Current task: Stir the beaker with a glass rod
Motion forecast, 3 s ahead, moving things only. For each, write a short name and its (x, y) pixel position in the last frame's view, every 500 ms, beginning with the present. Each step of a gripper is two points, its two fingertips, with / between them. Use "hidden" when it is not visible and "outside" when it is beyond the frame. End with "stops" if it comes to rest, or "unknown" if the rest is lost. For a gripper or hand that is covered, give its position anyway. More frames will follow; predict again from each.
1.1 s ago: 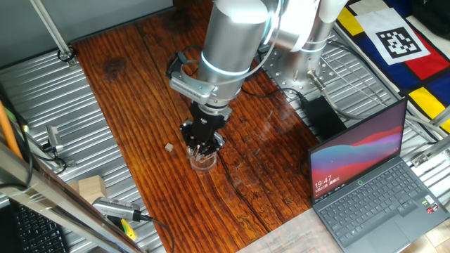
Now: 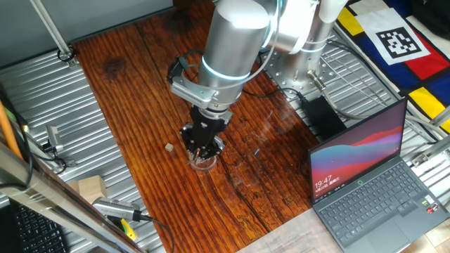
gripper: (197, 161)/(195, 160) (197, 161)/(195, 160) (197, 162)/(195, 161) (199, 163)/(193, 160) (199, 155)/(193, 152) (201, 140)/(195, 137) (201, 129)/(201, 129)

